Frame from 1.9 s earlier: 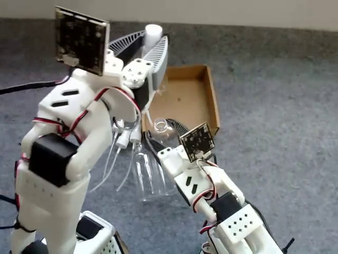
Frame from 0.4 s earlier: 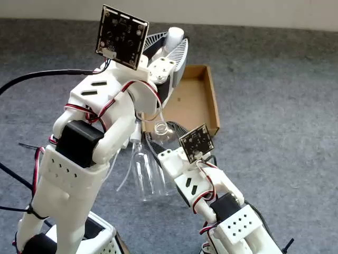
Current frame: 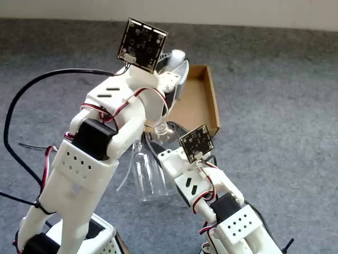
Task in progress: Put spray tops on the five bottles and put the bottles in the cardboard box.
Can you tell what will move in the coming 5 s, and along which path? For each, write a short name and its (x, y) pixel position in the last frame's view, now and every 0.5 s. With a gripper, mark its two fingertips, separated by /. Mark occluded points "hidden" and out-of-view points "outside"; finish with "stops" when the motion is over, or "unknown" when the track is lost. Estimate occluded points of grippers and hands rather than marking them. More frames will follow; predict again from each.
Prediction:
clear plastic bottle: (164, 144) (164, 144) (164, 144) (164, 144) (164, 144) (165, 145) (172, 142) (181, 119) (191, 84) (193, 73) (191, 77)
white spray top: (172, 73) (164, 101) (161, 121) (161, 122) (161, 123) (163, 131) (171, 131) (181, 106) (191, 68) (194, 57) (191, 62)
left gripper: (172, 55)/(188, 60) (159, 88)/(175, 92) (149, 91)/(181, 105) (132, 80)/(162, 88) (130, 86)/(158, 96) (130, 96)/(157, 106) (100, 99)/(128, 104) (75, 100)/(102, 102) (68, 105)/(93, 106) (65, 107)/(90, 108) (65, 107)/(90, 108)
right gripper: (145, 133)/(168, 122) (145, 133)/(168, 122) (145, 133)/(168, 122) (145, 133)/(168, 122) (145, 134)/(168, 123) (147, 136)/(168, 123) (154, 131)/(176, 119) (166, 105)/(188, 98) (179, 69)/(201, 65) (183, 58)/(204, 56) (181, 63)/(201, 62)

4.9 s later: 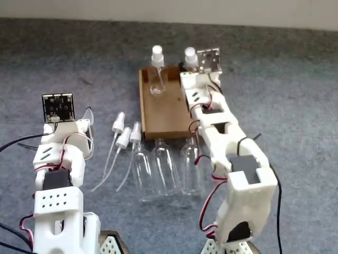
clear plastic bottle: (191, 168) (191, 168) (191, 168) (191, 168) (191, 168) (191, 168) (191, 168) (191, 168) (191, 168) (194, 169) (199, 172)
right gripper: (181, 63)/(201, 62) (181, 63)/(201, 61) (183, 62)/(208, 61) (184, 62)/(210, 60) (184, 61)/(210, 60) (184, 52)/(210, 50) (183, 49)/(210, 47) (182, 76)/(208, 73) (180, 104)/(206, 99) (182, 131)/(207, 126) (187, 157)/(211, 152)

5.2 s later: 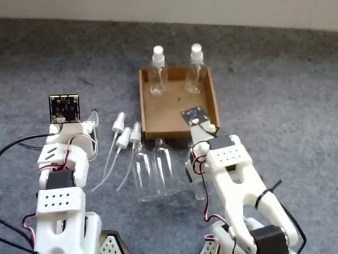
clear plastic bottle: (201, 174) (235, 162) (263, 153) (264, 151) (262, 149) (261, 149) (263, 148) hidden hidden hidden hidden
right gripper: (189, 167)/(212, 163) (225, 154)/(248, 153) (253, 144)/(277, 145) (254, 141)/(277, 143) (253, 134)/(278, 137) (248, 135)/(274, 138) (250, 138)/(275, 141) (253, 138)/(276, 141) (254, 140)/(277, 143) (255, 143)/(277, 146) (258, 137)/(279, 140)

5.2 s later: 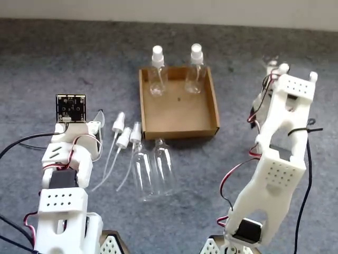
clear plastic bottle: hidden (280, 116) (279, 125) (276, 137) (276, 138) (276, 140) (277, 140) (277, 140) hidden hidden hidden
left gripper: (77, 107)/(101, 110) (79, 116)/(103, 119) (79, 116)/(103, 119) (79, 116)/(103, 119) (79, 116)/(103, 119) (79, 116)/(103, 119) (79, 116)/(103, 119) (79, 116)/(103, 119) (79, 116)/(103, 119) (79, 116)/(103, 119) (86, 117)/(109, 120)
right gripper: (259, 132)/(280, 135) (270, 104)/(293, 107) (267, 114)/(290, 117) (262, 129)/(286, 133) (262, 134)/(287, 138) (262, 137)/(286, 142) (264, 137)/(287, 141) (265, 134)/(287, 138) (267, 126)/(289, 130) (269, 119)/(290, 122) (283, 66)/(306, 69)

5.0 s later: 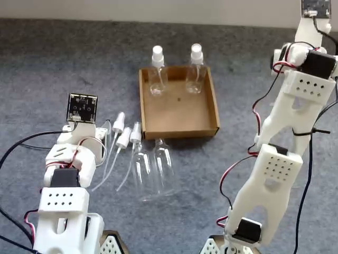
clear plastic bottle: hidden hidden (220, 139) (217, 142) (214, 149) (213, 150) (208, 149) (184, 143) (164, 148) stops
white spray top: (116, 134) (116, 134) (116, 134) (116, 134) (116, 134) (113, 133) (101, 126) (85, 99) (117, 65) (136, 69) (156, 73)
left gripper: (86, 117)/(109, 120) (84, 115)/(107, 118) (82, 113)/(106, 116) (89, 113)/(112, 117) (103, 117)/(123, 121) (108, 119)/(122, 122) (98, 110)/(109, 113) (75, 78)/(90, 79) (105, 42)/(131, 45) (129, 47)/(152, 51) (154, 52)/(173, 57)
right gripper: (283, 66)/(306, 69) (247, 99)/(271, 98) (212, 132)/(236, 127) (202, 142)/(226, 136) (201, 149)/(224, 142) (201, 149)/(224, 142) (195, 146)/(219, 138) (168, 138)/(193, 122) (147, 141)/(170, 125) stops

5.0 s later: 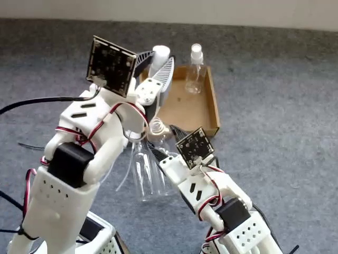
clear plastic bottle: (164, 148) (164, 148) (164, 148) (164, 148) (164, 148) (165, 146) (166, 148) (187, 116) (208, 84) (200, 82) (197, 93)
white spray top: (156, 73) (156, 90) (155, 107) (155, 124) (156, 125) (161, 126) (162, 130) (185, 96) (209, 63) (200, 63) (197, 76)
left gripper: (154, 52)/(173, 57) (150, 67)/(172, 75) (146, 82)/(171, 92) (143, 97)/(170, 110) (130, 100)/(157, 109) (123, 95)/(149, 103) (129, 100)/(155, 108) (108, 107)/(133, 114) (87, 115)/(110, 119) stops
right gripper: (147, 141)/(170, 125) (147, 141)/(170, 125) (147, 141)/(170, 125) (147, 141)/(170, 125) (146, 141)/(170, 126) (149, 142)/(173, 126) (151, 143)/(174, 128) (171, 109)/(199, 100) (192, 75)/(223, 72) (187, 74)/(214, 71) (185, 85)/(210, 81)

